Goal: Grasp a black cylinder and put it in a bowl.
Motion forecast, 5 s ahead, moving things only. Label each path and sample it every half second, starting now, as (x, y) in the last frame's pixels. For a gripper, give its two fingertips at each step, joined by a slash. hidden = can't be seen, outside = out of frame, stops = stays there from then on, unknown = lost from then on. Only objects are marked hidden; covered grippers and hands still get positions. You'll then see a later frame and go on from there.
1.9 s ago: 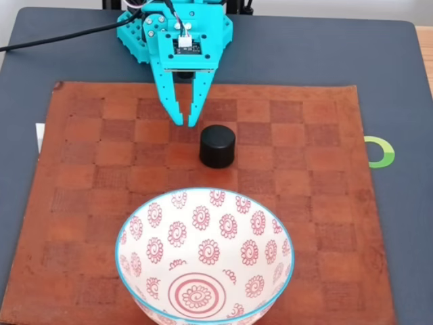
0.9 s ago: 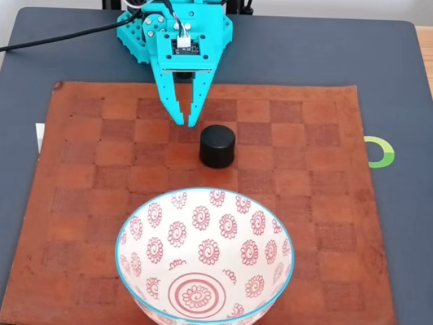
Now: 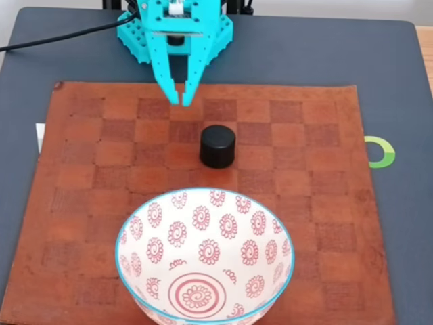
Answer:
turquoise gripper: (175, 104)/(186, 105) (167, 85)/(178, 88) (185, 90)/(196, 89) (202, 95)/(215, 90) (210, 113)/(242, 106) (196, 130)/(246, 126) (187, 141)/(247, 139) (186, 146)/(244, 142) (186, 149)/(242, 145) (195, 152)/(242, 148) (201, 149)/(242, 146)

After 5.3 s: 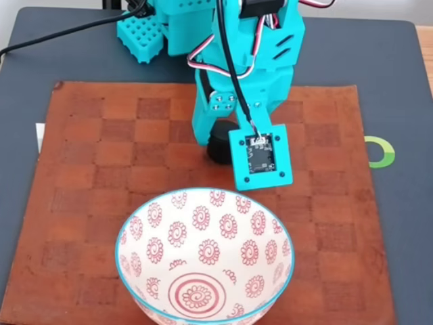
black cylinder: (224, 142) (226, 136) (230, 122) (238, 121) (220, 123) (201, 142) (199, 225) (198, 291) (198, 289) (198, 286) (198, 284)
turquoise gripper: (202, 144)/(241, 142) (203, 138)/(243, 135) (206, 125)/(247, 122) (214, 125)/(255, 121) (195, 129)/(239, 123) (175, 144)/(223, 137) (171, 196)/(223, 186) (169, 230)/(222, 220) (179, 198)/(217, 191) (189, 165)/(211, 161) (193, 127)/(205, 126)

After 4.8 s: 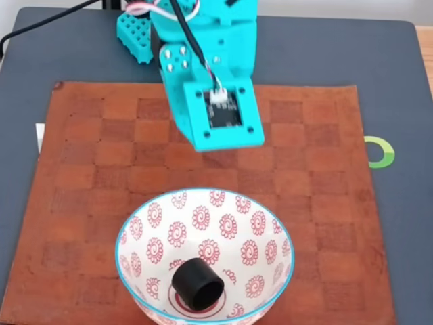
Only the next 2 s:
turquoise gripper: (195, 145)/(208, 144) (189, 99)/(202, 101) (181, 75)/(192, 77) (179, 77)/(190, 79) (179, 90)/(190, 91)

